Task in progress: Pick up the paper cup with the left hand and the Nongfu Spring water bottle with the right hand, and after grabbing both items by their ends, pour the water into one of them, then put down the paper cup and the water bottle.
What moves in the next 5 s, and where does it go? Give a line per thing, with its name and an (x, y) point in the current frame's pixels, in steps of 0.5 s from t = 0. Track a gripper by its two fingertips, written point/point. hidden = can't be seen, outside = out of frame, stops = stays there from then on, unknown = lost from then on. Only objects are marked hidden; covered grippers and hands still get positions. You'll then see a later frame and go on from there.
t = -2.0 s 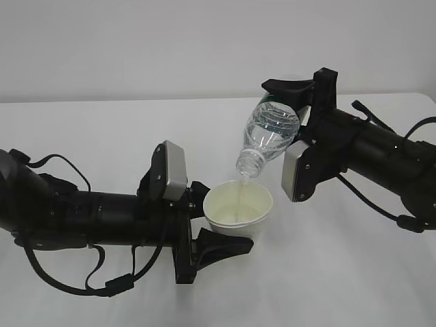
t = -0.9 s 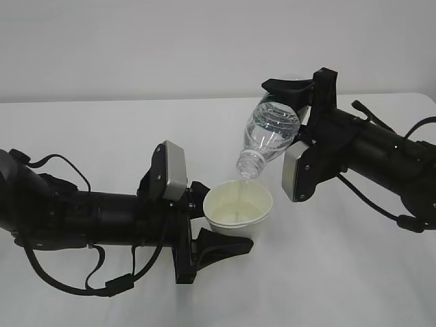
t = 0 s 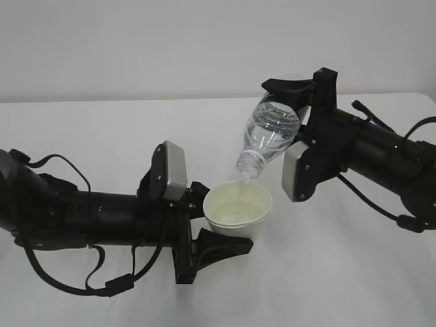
clear plastic water bottle: (273, 126) (273, 126) (273, 126) (273, 126) (273, 126) (273, 125) (274, 123) (275, 120) (278, 115) (281, 108) (287, 100)
robot's right gripper: (266, 115)/(268, 86) (266, 115)/(268, 87) (266, 115)/(268, 87) (267, 115)/(268, 87) (267, 114)/(268, 87) (266, 115)/(268, 87) (266, 115)/(269, 87) (264, 116)/(270, 86) (265, 114)/(274, 84) (266, 112)/(279, 82) (269, 108)/(286, 79)

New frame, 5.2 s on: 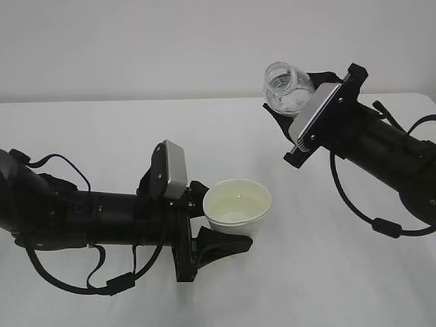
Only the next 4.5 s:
white paper cup: (237, 210) (237, 210) (237, 210) (236, 209) (236, 208) (236, 208) (235, 202) (231, 188) (223, 172) (210, 155)
clear plastic water bottle: (292, 96) (311, 85) (332, 76) (352, 72) (364, 77) (367, 86) (363, 97) stops
robot's left gripper: (239, 212)/(248, 241) (239, 212)/(248, 241) (239, 212)/(248, 241) (239, 211)/(248, 240) (239, 211)/(248, 240) (239, 211)/(248, 240) (238, 208)/(247, 237) (232, 192)/(245, 216) (224, 177)/(240, 196) (208, 161)/(227, 176)
robot's right gripper: (270, 106)/(289, 79) (285, 94)/(308, 72) (305, 87)/(333, 69) (328, 85)/(358, 72) (337, 91)/(367, 82) (339, 106)/(368, 100) (335, 121)/(363, 116) stops

